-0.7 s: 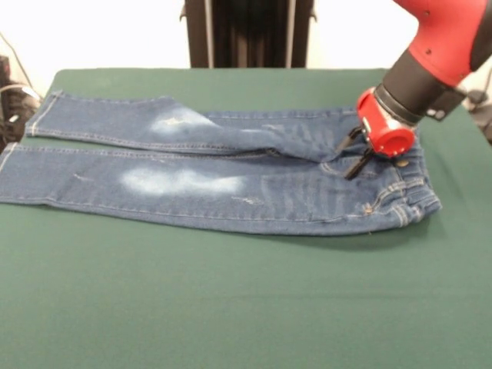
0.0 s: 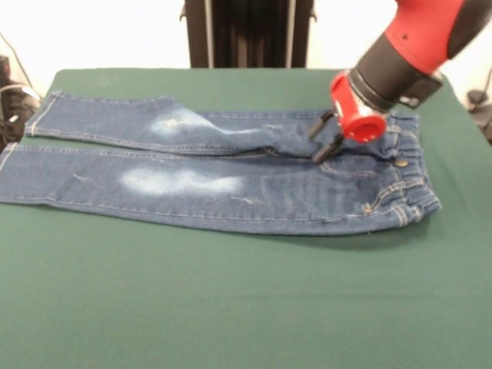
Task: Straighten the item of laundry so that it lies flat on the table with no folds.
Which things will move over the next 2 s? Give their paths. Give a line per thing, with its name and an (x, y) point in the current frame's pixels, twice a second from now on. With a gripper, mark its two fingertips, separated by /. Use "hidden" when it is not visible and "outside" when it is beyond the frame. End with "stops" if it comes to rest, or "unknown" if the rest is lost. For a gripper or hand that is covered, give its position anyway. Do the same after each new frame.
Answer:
gripper: (312, 159)/(307, 140) (142, 110)/(149, 94) outside outside (34, 64)/(40, 47)

